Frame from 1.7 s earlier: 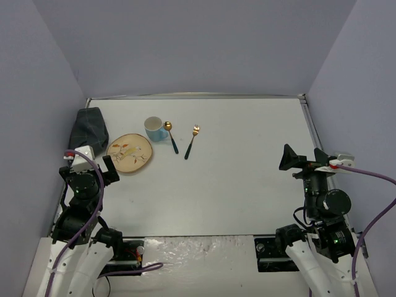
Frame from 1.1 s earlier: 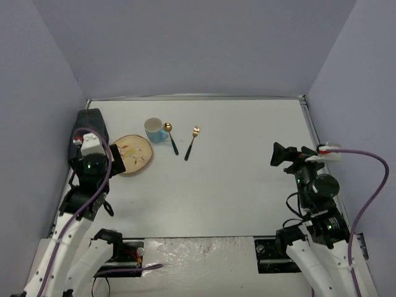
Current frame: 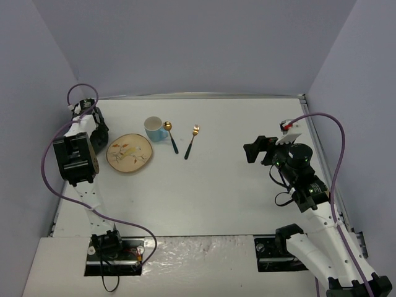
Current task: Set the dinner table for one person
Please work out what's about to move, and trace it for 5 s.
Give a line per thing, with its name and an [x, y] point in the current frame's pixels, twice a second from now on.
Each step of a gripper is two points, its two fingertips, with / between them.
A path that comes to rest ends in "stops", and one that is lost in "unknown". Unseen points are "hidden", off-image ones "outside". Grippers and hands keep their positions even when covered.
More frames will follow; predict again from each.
dark checked cloth placemat: [88, 132] [136, 130] [183, 128] [218, 132] [222, 136] [216, 134] [223, 149] [230, 165] [231, 172] stops
left gripper: [84, 119]/[99, 114] [135, 114]/[144, 112] [185, 109]/[190, 110] [223, 114]/[225, 117] [227, 122]/[229, 125] [222, 123]/[224, 126] [239, 138]/[241, 141] [256, 153]/[258, 156] [234, 145]/[249, 149] [193, 133]/[221, 139] [188, 155]/[203, 156]
right gripper: [244, 145]/[261, 136] [252, 141]/[269, 133] [260, 137]/[277, 130] [271, 135]/[288, 130] [279, 136]/[295, 132] [280, 137]/[295, 132] [288, 140]/[303, 136] [296, 143]/[311, 139] [288, 138]/[312, 139] [273, 128]/[308, 136] [270, 128]/[303, 136]

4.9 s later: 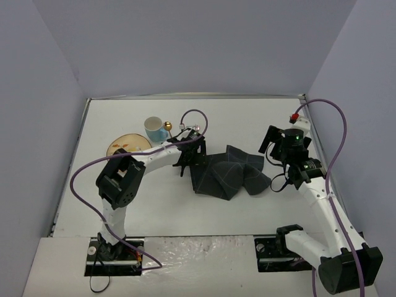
dark checked cloth placemat: [228, 173] [229, 173] [229, 173] [230, 173] [230, 173] [230, 173] [230, 173] [229, 173] [239, 145] [232, 139] [235, 152]
left gripper: [187, 155]/[204, 156] [190, 156]/[201, 157] [193, 158]/[199, 158] [195, 158]/[198, 158] [195, 158]/[198, 158] [195, 158]/[197, 158] [194, 158]/[197, 158] [193, 159]/[196, 159] [186, 129]/[188, 130] [171, 116]/[174, 117] [177, 124]/[180, 125]
right gripper: [271, 126]/[305, 134] [265, 136]/[296, 143] [260, 145]/[286, 151] [257, 152]/[278, 156] [258, 154]/[271, 157] [260, 157]/[264, 158] [259, 157]/[262, 158] [258, 156]/[261, 156] [280, 116]/[282, 116] [294, 111]/[297, 110] [293, 120]/[295, 119]

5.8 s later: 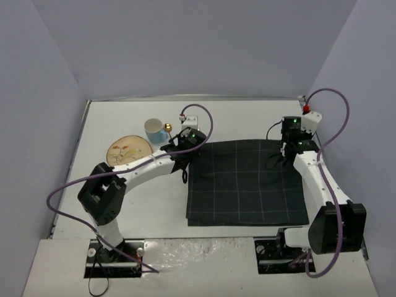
dark checked cloth placemat: [246, 184] [247, 180] [249, 175] [251, 171] [258, 170] [266, 169] [266, 169] [259, 171] stops
left gripper: [196, 146]/[199, 147] [196, 142]/[206, 144] [196, 138]/[214, 140] [196, 134]/[222, 137] [203, 137]/[228, 140] [210, 140]/[233, 144] [211, 142]/[233, 145] [205, 142]/[228, 145] [200, 137]/[226, 140] [199, 146]/[223, 150] [199, 150]/[219, 153]
right gripper: [283, 141]/[286, 141] [278, 139]/[287, 139] [273, 137]/[288, 136] [268, 135]/[289, 134] [275, 136]/[295, 132] [283, 137]/[301, 131] [287, 138]/[304, 131] [287, 138]/[304, 131] [285, 136]/[302, 125] [279, 150]/[296, 137] [284, 156]/[301, 145]

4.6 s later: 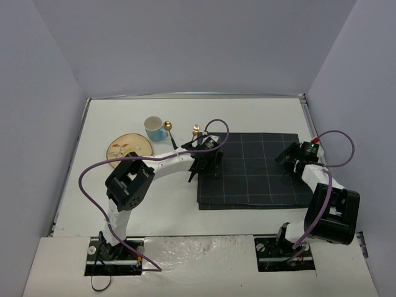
beige patterned plate: [129, 153] [129, 153] [129, 153] [129, 153] [129, 153] [129, 153] [131, 151] [132, 154] [133, 158] [151, 159] [184, 154]
left gripper: [199, 150]/[222, 155] [199, 150]/[218, 153] [164, 146]/[186, 143] [129, 142]/[153, 133] [109, 142]/[134, 136] [104, 147]/[128, 151] [113, 155]/[124, 158] [119, 162]/[123, 163] [119, 168]/[123, 169] [134, 166]/[137, 167] [165, 156]/[168, 158]
right gripper: [278, 156]/[295, 144] [285, 156]/[303, 145] [275, 144]/[295, 133] [265, 132]/[287, 121] [253, 131]/[275, 119] [236, 140]/[259, 127] [231, 144]/[253, 131] [230, 145]/[252, 131] [228, 145]/[250, 131] [228, 142]/[250, 127] [231, 136]/[254, 121]

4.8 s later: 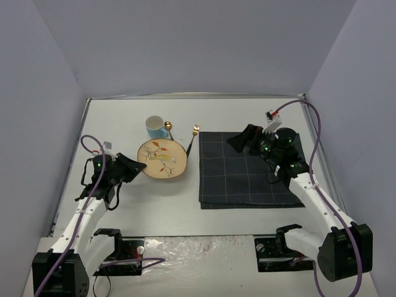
beige patterned plate: [162, 158] [210, 149] [251, 161] [254, 165] stops
left gripper: [144, 164]/[147, 166] [189, 148]/[192, 150] [231, 156]/[234, 158] [234, 159]/[237, 161] [233, 152]/[242, 161] [214, 130]/[232, 142] [169, 109]/[190, 109] [135, 101]/[153, 100] [144, 115]/[151, 116] [147, 119]/[151, 119] [153, 120]/[156, 120]
right gripper: [228, 140]/[249, 124] [235, 131]/[259, 117] [242, 129]/[267, 116] [242, 132]/[266, 119] [242, 134]/[265, 121] [243, 134]/[265, 121] [245, 134]/[263, 121] [245, 135]/[261, 122] [243, 138]/[260, 124] [241, 141]/[257, 126] [229, 143]/[242, 127]

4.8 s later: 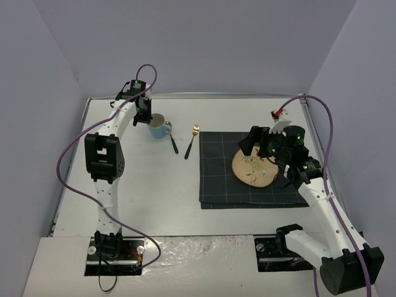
light blue mug: [158, 126] [169, 132] [180, 139] [182, 141] [188, 146] [246, 131] [284, 132] [290, 134] stops
left gripper: [148, 118]/[152, 118] [160, 124]/[163, 124] [172, 129]/[175, 129] [172, 128]/[177, 129] [167, 121]/[183, 123] [126, 118]/[152, 117] [116, 127]/[150, 128] [114, 129]/[151, 131] [113, 128]/[150, 132] [113, 128]/[150, 132] [124, 129]/[158, 131]
right gripper: [239, 143]/[254, 126] [214, 143]/[225, 128] [190, 144]/[197, 131] [186, 140]/[190, 135] [192, 143]/[194, 140] [247, 130]/[250, 128] [286, 130]/[288, 128] [292, 131]/[295, 129] [293, 131]/[296, 129] [287, 127]/[303, 125] [283, 104]/[306, 102]

